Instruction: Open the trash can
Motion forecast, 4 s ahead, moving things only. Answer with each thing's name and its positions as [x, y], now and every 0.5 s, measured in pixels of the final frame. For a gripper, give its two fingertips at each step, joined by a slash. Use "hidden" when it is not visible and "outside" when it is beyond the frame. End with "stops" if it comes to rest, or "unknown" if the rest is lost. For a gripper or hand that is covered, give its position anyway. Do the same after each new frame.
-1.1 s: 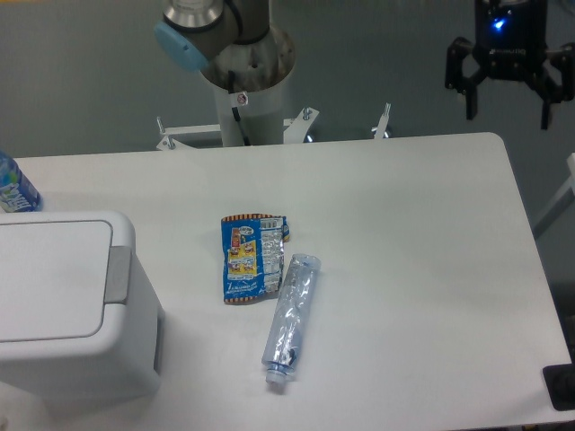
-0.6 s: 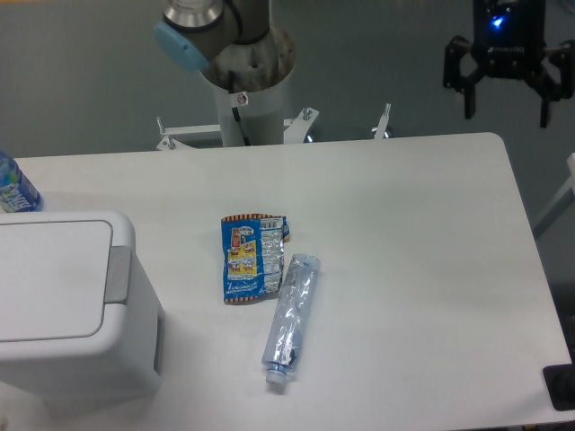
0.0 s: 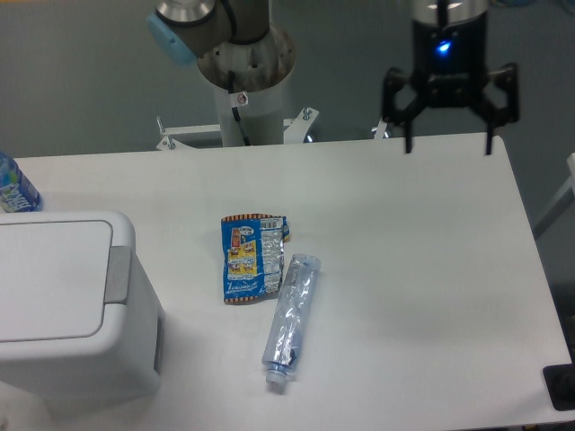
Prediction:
gripper: [472, 154]/[398, 152] [370, 205]/[294, 210] [271, 247]/[197, 249] [206, 281]/[130, 281] [179, 289]/[103, 286] [180, 293]/[105, 290] [180, 293]/[105, 290] [182, 296]/[108, 294] [194, 296]/[119, 295]

